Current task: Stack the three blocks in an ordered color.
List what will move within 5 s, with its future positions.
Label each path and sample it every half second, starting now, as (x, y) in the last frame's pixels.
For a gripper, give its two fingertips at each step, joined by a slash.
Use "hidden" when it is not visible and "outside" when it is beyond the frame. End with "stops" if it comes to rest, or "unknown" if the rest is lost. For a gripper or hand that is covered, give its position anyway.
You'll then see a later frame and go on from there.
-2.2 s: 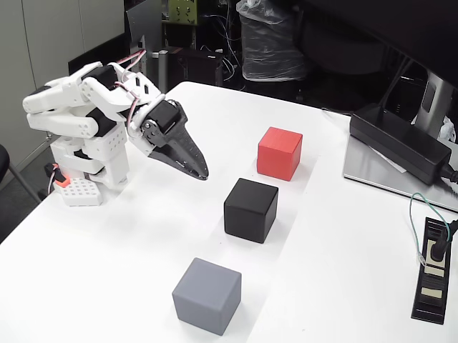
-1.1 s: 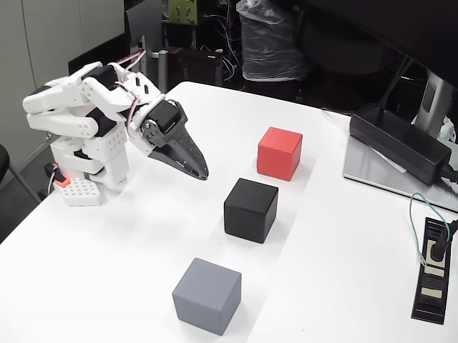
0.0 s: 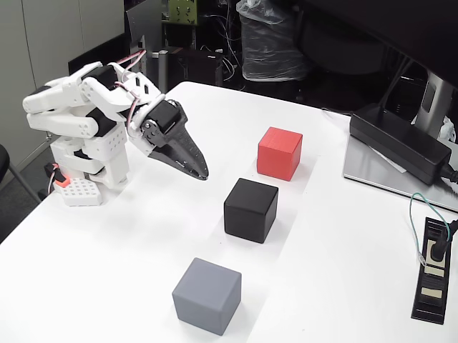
gripper: (208, 178)/(208, 178) (208, 178)/(208, 178) (208, 178)/(208, 178) (208, 178)/(208, 178) (208, 178)/(208, 178) (208, 178)/(208, 178) (205, 142)/(205, 142) (150, 86)/(150, 86) (180, 157)/(180, 157) (153, 236)/(153, 236) (168, 292)/(213, 309)

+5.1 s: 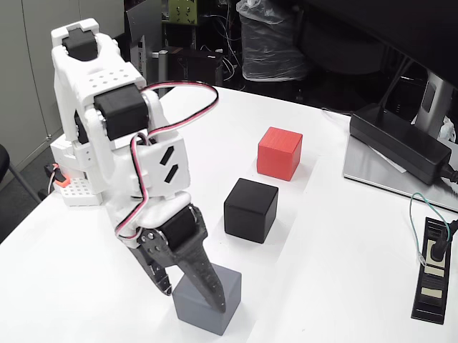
gray block: (207, 296) (238, 285) (232, 272) (233, 272) (235, 274) (242, 209) (250, 151) (257, 94) (263, 95) (267, 107) (271, 123)
gripper: (171, 297)/(219, 314) (202, 286)/(254, 297) (208, 268)/(259, 277) (208, 272)/(252, 281) (213, 272)/(257, 280) (214, 208)/(268, 205) (270, 83)/(311, 58) (243, 90)/(278, 76) (244, 102)/(279, 92) (250, 109)/(284, 98) (256, 132)/(291, 123)

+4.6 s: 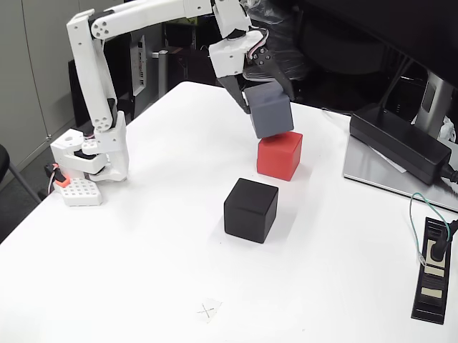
gray block: (268, 109) (272, 126) (273, 123) (276, 118) (281, 118) (284, 114) (287, 118) (291, 118) stops
red block: (280, 154) (284, 153) (286, 153) (287, 153) stops
gripper: (253, 115)/(288, 104) (256, 133)/(291, 123) (256, 133)/(290, 123) (263, 116)/(297, 104) (263, 124)/(296, 114) (268, 117)/(301, 105) (268, 115)/(309, 100) (264, 121)/(309, 108) (248, 154)/(303, 148) (220, 189)/(277, 190) (225, 203)/(277, 200)

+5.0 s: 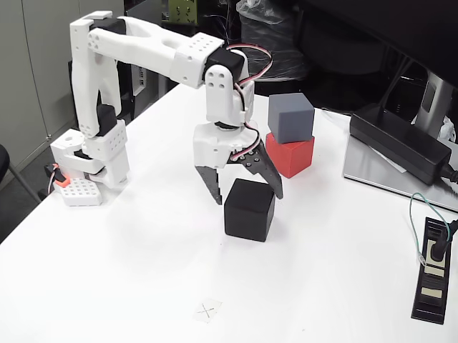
black block: (249, 209) (249, 209) (255, 207) (263, 202) (286, 145) (281, 38) (259, 37) (263, 62) (286, 76) stops
gripper: (225, 203)/(277, 200) (229, 207)/(279, 207) (234, 207)/(272, 205) (244, 199)/(283, 196) (263, 146)/(307, 136) (264, 50)/(297, 22) (240, 49)/(270, 27) (245, 68)/(276, 51) (266, 79)/(300, 64) stops

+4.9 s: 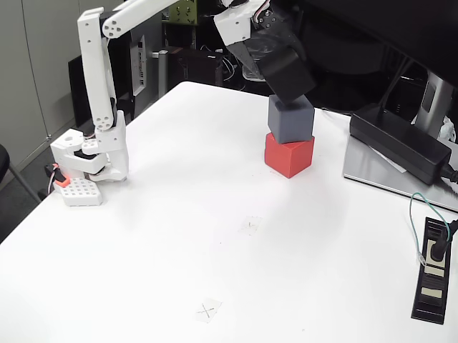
black block: (286, 75) (288, 85) (288, 85) (293, 89) stops
gripper: (266, 79)/(300, 63) (266, 87)/(300, 74) (267, 87)/(301, 73) (266, 85)/(312, 67) (266, 84)/(314, 65) (246, 18)/outside outside (145, 3)/(145, 2) (208, 100)/(209, 99) (215, 161)/(215, 161) (220, 161)/(220, 160)

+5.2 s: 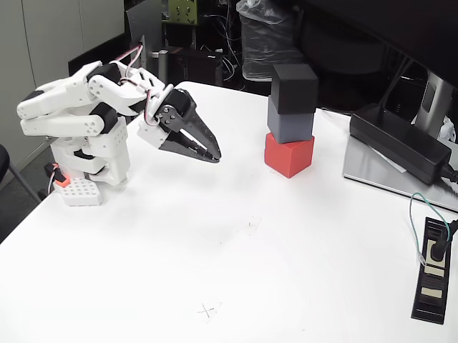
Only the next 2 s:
gripper: (221, 160)/(221, 160) (220, 161)/(221, 161) (215, 172)/(215, 171) stops

